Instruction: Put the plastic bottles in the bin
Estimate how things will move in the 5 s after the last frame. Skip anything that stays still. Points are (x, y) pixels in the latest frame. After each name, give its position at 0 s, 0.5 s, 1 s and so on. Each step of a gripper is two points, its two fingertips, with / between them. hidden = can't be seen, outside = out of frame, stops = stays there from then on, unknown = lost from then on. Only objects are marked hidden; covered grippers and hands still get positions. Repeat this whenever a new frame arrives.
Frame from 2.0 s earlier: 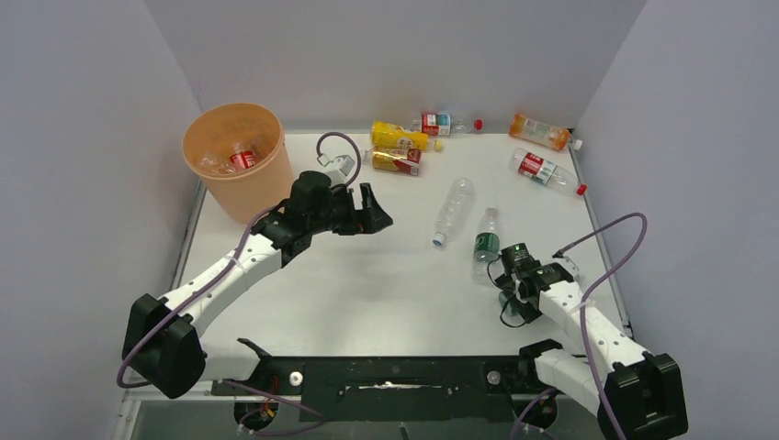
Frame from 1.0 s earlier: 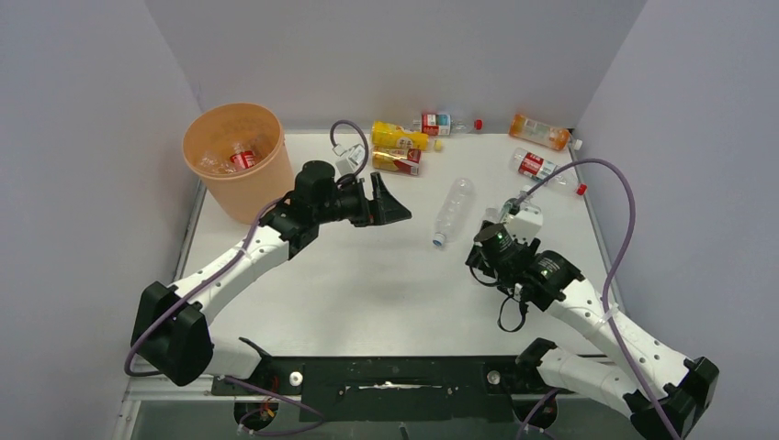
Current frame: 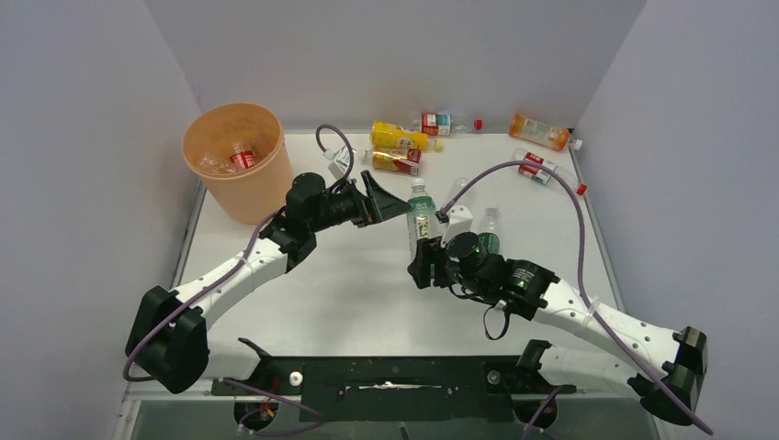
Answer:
bottle with pale green and white label: (421, 221) (403, 217) (394, 218) (393, 216) (391, 205) (340, 150) (248, 109) (231, 128) (233, 153) (233, 160) (231, 160)
robot's left gripper: (395, 210)/(411, 206) (378, 216)/(399, 210) (378, 217)/(400, 211) (385, 213)/(397, 209) (381, 197)/(394, 194) (326, 141)/(339, 135) (228, 102)/(242, 92) (192, 115)/(217, 98) (198, 124)/(225, 105) (269, 127)/(300, 115) (337, 174)/(369, 172)
robot's right gripper: (411, 268)/(435, 261) (395, 266)/(419, 256) (388, 264)/(412, 254) (386, 262)/(410, 252) (381, 267)/(415, 252) (399, 273)/(434, 260) (407, 279)/(442, 268) (409, 280)/(445, 269) (412, 278)/(449, 270) (463, 250)/(501, 259) (470, 263)/(506, 273)

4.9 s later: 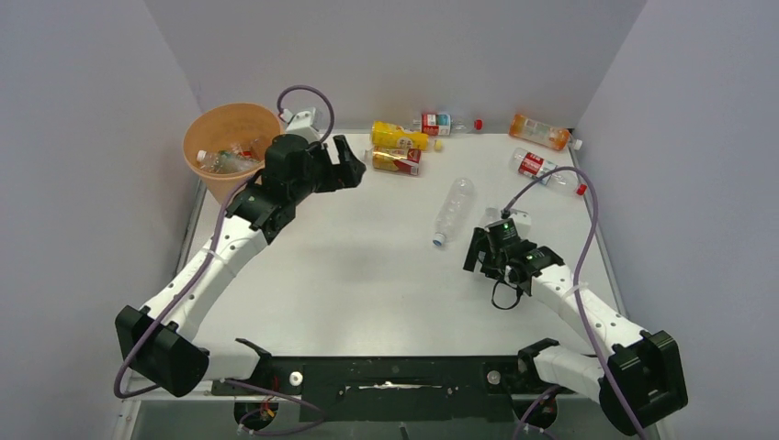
water bottle with dark green label: (487, 241) (487, 241) (489, 238) (489, 227) (485, 220) (465, 218) (445, 216) (418, 218) (406, 218) (402, 214) (385, 197)
robot's left gripper: (331, 169)/(363, 166) (351, 190)/(383, 189) (358, 195)/(390, 196) (374, 206)/(406, 208) (389, 201)/(419, 201) (393, 205)/(420, 200) (393, 202)/(418, 193) (392, 207)/(416, 199) (393, 207)/(415, 199) (396, 206)/(412, 200) (381, 189)/(397, 183)
robot's right gripper: (470, 264)/(506, 273) (465, 267)/(498, 275) (471, 269)/(491, 274) (470, 263)/(492, 268) (467, 263)/(489, 267) (457, 257)/(478, 259) (434, 263)/(456, 261) (411, 265)/(433, 260) (400, 266)/(423, 260) (400, 266)/(424, 260) (394, 266)/(432, 257)

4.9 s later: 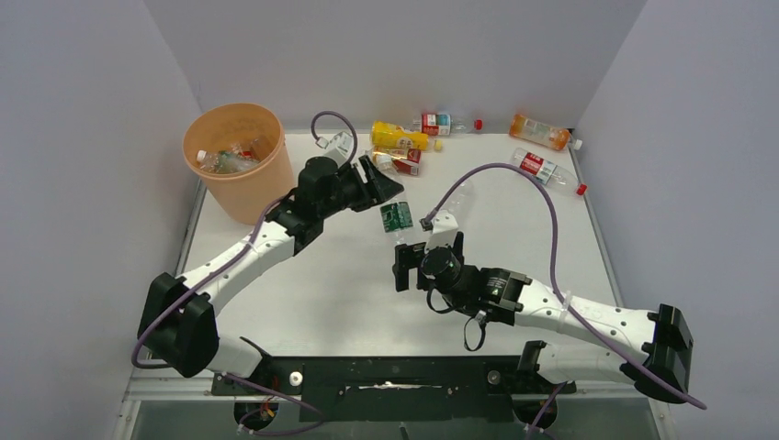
water bottle with dark green label: (394, 204) (324, 151) (236, 118) (212, 114) (234, 141) stops
robot's left gripper: (384, 192)/(400, 186) (308, 138)/(324, 128) (211, 107)/(227, 93) (186, 104)/(201, 90) (196, 119)/(218, 100) (200, 120)/(223, 101) (272, 132)/(298, 119) (298, 144)/(325, 134) (323, 164)/(349, 157) (338, 207)/(364, 202) (344, 219)/(369, 214)
robot's right gripper: (394, 267)/(432, 257) (400, 267)/(438, 259) (402, 270)/(440, 263) (403, 273)/(441, 266) (402, 275)/(439, 268) (400, 276)/(437, 269) (402, 290)/(438, 282) (398, 297)/(433, 291) (394, 298)/(428, 295) (393, 301)/(428, 297) (407, 293)/(442, 293)

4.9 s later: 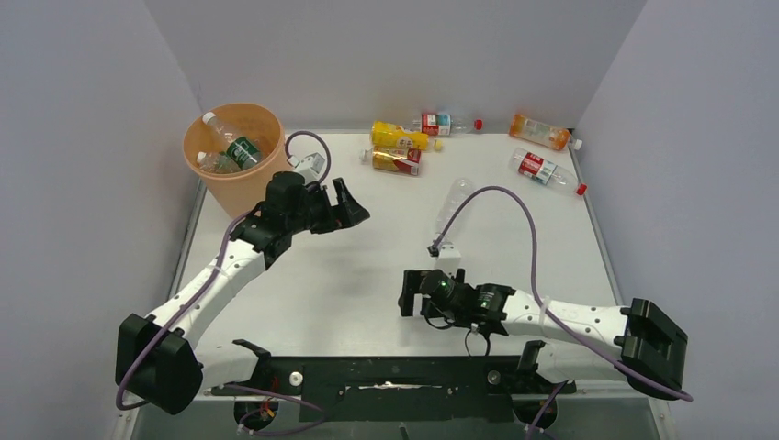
clear unlabelled bottle: (453, 212) (453, 212) (453, 212) (453, 212) (454, 214) (458, 225) (459, 235) (440, 242) (410, 248) (389, 251) (381, 247)
robot's left gripper: (342, 218)/(368, 213) (345, 217)/(371, 213) (346, 221)/(372, 217) (348, 229)/(373, 225) (350, 231)/(376, 228) (353, 234)/(379, 231) (364, 232)/(388, 228) (378, 228)/(396, 222) (379, 226)/(396, 221) (377, 231)/(399, 227) (380, 230)/(394, 228)
robot's right gripper: (400, 300)/(435, 298) (440, 243)/(476, 250) (437, 230)/(471, 237) (430, 223)/(462, 231) (436, 227)/(459, 232) (450, 247)/(470, 250) (443, 258)/(463, 259) (429, 270)/(446, 268) (406, 282)/(420, 276) (384, 285)/(398, 275) (377, 283)/(392, 273)

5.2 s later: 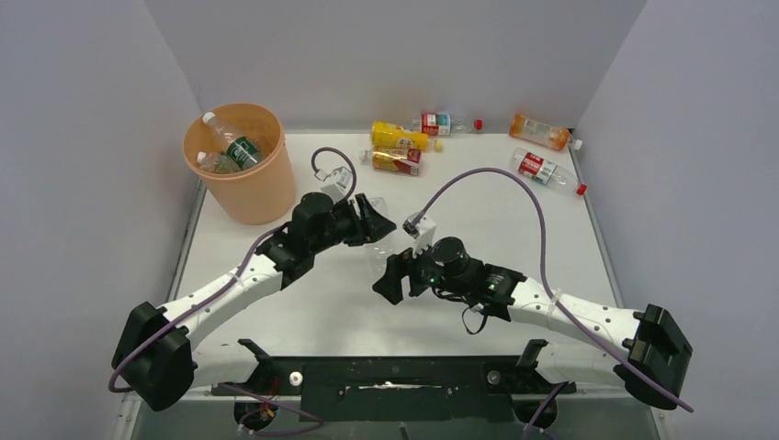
clear unlabelled bottle: (380, 243) (316, 181) (259, 128) (234, 118) (242, 120) (246, 122) (249, 122) stops
robot's left gripper: (380, 226)/(394, 224) (341, 163)/(357, 160) (226, 100)/(243, 91) (201, 86)/(217, 76) (220, 91)/(247, 80) (208, 91)/(238, 76) (242, 96)/(269, 82) (334, 175)/(359, 167) (350, 197)/(374, 191) (353, 199)/(378, 196) (354, 205)/(378, 202)
robot's right gripper: (374, 286)/(398, 269) (380, 286)/(407, 267) (385, 299)/(412, 283) (383, 305)/(411, 290) (382, 310)/(410, 295) (381, 310)/(409, 295) (417, 252)/(451, 250) (499, 164)/(534, 176) (525, 161)/(556, 174) (529, 145)/(559, 156) (523, 155)/(551, 166)

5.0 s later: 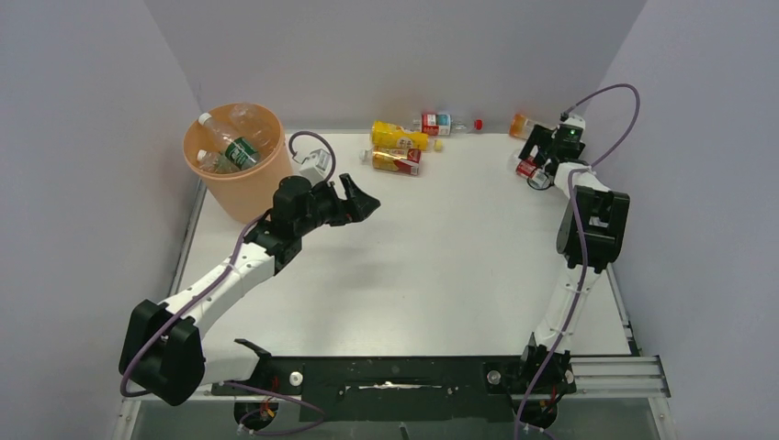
clear bottle with red label and red cap: (542, 177) (524, 201) (513, 218) (508, 224) (507, 231) (508, 235) (508, 238) (502, 242) (491, 242) (458, 258) (448, 253)
robot's left gripper: (354, 205)/(378, 202) (351, 211)/(375, 208) (361, 224)/(386, 224) (374, 240)/(400, 241) (377, 243)/(403, 245) (376, 244)/(403, 246) (380, 243)/(407, 246) (382, 240)/(410, 243) (385, 242)/(413, 245) (399, 242)/(425, 246) (405, 243)/(430, 244)
robot's right gripper: (524, 154)/(552, 165) (494, 175)/(526, 182) (487, 193)/(521, 198) (490, 211)/(527, 213) (476, 219)/(510, 216) (475, 217)/(509, 214) (481, 217)/(515, 217) (481, 233)/(510, 233) (473, 230)/(490, 231) (442, 247)/(457, 246) (431, 242)/(443, 242)

